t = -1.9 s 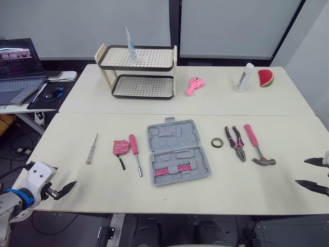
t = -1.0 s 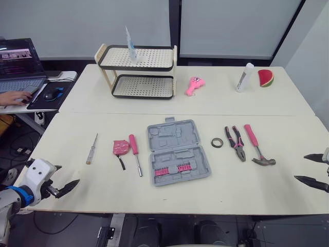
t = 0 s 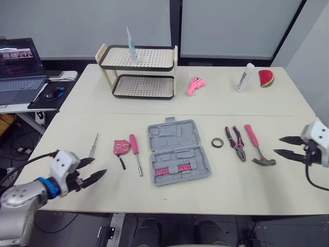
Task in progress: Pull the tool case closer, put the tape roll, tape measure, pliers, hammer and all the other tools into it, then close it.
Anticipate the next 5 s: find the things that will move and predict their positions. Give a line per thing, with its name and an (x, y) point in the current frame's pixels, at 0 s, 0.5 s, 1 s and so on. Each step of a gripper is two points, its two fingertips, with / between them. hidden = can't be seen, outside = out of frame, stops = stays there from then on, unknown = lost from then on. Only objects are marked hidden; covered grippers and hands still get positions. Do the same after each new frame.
grey tool case: (178, 152) (178, 152) (178, 152) (178, 152) (178, 153) (182, 159) (188, 170) (194, 179) (195, 185) (194, 187) (194, 188)
left gripper: (95, 158)/(107, 169) (126, 154)/(129, 155) (140, 153)/(143, 154) (147, 151)/(149, 153) (151, 151)/(152, 152) (156, 158)/(158, 159) (162, 166)/(164, 167) (166, 173)/(168, 174) (167, 178)/(169, 179) (166, 181)/(169, 182) (164, 180)/(166, 181)
right gripper: (279, 139)/(273, 150) (232, 138)/(230, 141) (212, 140)/(210, 142) (201, 141)/(199, 143) (199, 143)/(197, 145) (203, 152)/(202, 153) (213, 165)/(211, 167) (220, 174)/(217, 176) (221, 181)/(219, 182) (220, 183)/(219, 184) (224, 182)/(222, 183)

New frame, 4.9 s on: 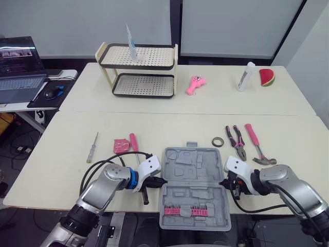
black tape roll: (217, 143) (217, 143) (217, 143) (217, 143) (217, 143) (217, 143) (217, 143) (217, 143) (218, 142) (212, 136) (185, 146)
left gripper: (166, 181)/(168, 182) (156, 177)/(158, 179) (99, 180)/(111, 182) (53, 182)/(74, 184) (72, 172)/(90, 182) (129, 159)/(137, 182) (151, 152)/(157, 179) (161, 149)/(166, 176) (163, 148)/(168, 175) (147, 151)/(153, 176) (135, 154)/(140, 179)
right gripper: (220, 183)/(218, 184) (239, 179)/(236, 181) (272, 175)/(268, 179) (300, 173)/(294, 181) (280, 148)/(270, 165) (241, 139)/(235, 155) (226, 139)/(223, 153) (220, 140)/(218, 151) (218, 142)/(217, 149) (211, 139)/(210, 142) (184, 149)/(182, 151)

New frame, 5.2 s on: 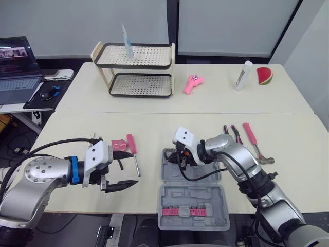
left gripper: (134, 155)/(139, 181) (133, 156)/(138, 181) (132, 155)/(138, 181) (132, 158)/(137, 183) (132, 157)/(137, 183) (132, 157)/(137, 183) (132, 158)/(137, 183) (132, 158)/(137, 183) (116, 158)/(125, 179) (90, 159)/(105, 173) (64, 161)/(84, 167)
right gripper: (169, 157)/(167, 160) (168, 157)/(166, 160) (167, 157)/(166, 160) (159, 152)/(157, 159) (159, 151)/(158, 158) (162, 153)/(161, 159) (163, 154)/(163, 161) (163, 153)/(162, 159) (184, 150)/(182, 156) (219, 146)/(215, 151) (254, 143)/(249, 147)

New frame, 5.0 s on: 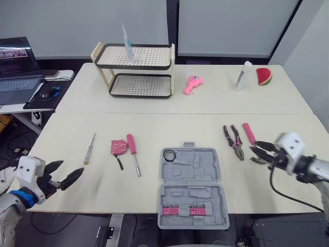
pink tape measure: (119, 148) (119, 148) (119, 148) (124, 146) (124, 146) (124, 146) (123, 149) (118, 163) (117, 175) (117, 184) (117, 185)
left gripper: (64, 161)/(84, 167) (56, 178)/(77, 182) (61, 180)/(83, 183) (91, 170)/(113, 171) (103, 159)/(125, 158) (112, 154)/(126, 153) (117, 157)/(120, 157) (116, 173)/(118, 173) (113, 186)/(115, 185) (105, 194)/(110, 198) (85, 186)/(99, 207)
right gripper: (254, 143)/(249, 147) (291, 173)/(280, 182) (253, 136)/(244, 157) (210, 139)/(210, 164) (208, 143)/(208, 168) (207, 146)/(208, 171) (206, 147)/(208, 172) (205, 150)/(207, 177) (204, 153)/(207, 180) (202, 155)/(205, 183) (198, 154)/(200, 183)

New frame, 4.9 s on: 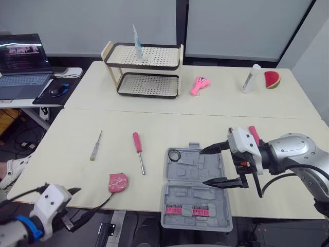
pink tape measure: (118, 184) (114, 186) (114, 186) (113, 186) (125, 174) (152, 165) (172, 160) (175, 161) (189, 164) (212, 169) (234, 183)
left gripper: (81, 189)/(98, 208) (100, 175)/(101, 200) (106, 175)/(107, 197) (113, 174)/(114, 195) (125, 162)/(125, 183) (152, 153)/(152, 175) (171, 148)/(172, 171) (174, 148)/(175, 172) (170, 152)/(170, 178) (161, 158)/(159, 188) (171, 167)/(168, 200)
right gripper: (199, 153)/(202, 183) (192, 155)/(194, 185) (192, 156)/(193, 186) (191, 157)/(193, 187) (200, 160)/(199, 187) (196, 165)/(190, 179) (189, 167)/(180, 171) (181, 162)/(175, 164) (191, 163)/(187, 164) (213, 168)/(210, 168) (235, 182)/(232, 183)

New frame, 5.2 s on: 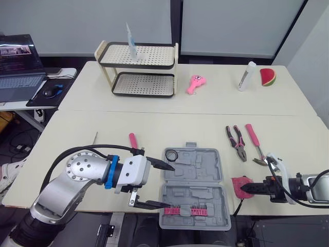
pink tape measure: (243, 188) (241, 191) (240, 193) (241, 193) (241, 193) (241, 193) (241, 193) (243, 186) (242, 163) (217, 156) (210, 156)
left gripper: (175, 170)/(171, 205) (177, 173)/(173, 208) (179, 175)/(175, 211) (180, 175)/(175, 211) (181, 176)/(175, 213) (180, 177)/(175, 215) (180, 176)/(176, 213) (178, 171)/(175, 206) (165, 155)/(166, 186) (163, 151)/(164, 180) (164, 152)/(166, 180)
right gripper: (243, 188)/(240, 188) (243, 189)/(239, 190) (242, 191)/(239, 191) (258, 180)/(251, 193) (244, 176)/(247, 202) (240, 180)/(243, 205) (238, 181)/(241, 207) (240, 175)/(241, 195) (240, 152)/(242, 172) (216, 146)/(218, 165) (209, 147)/(211, 164)

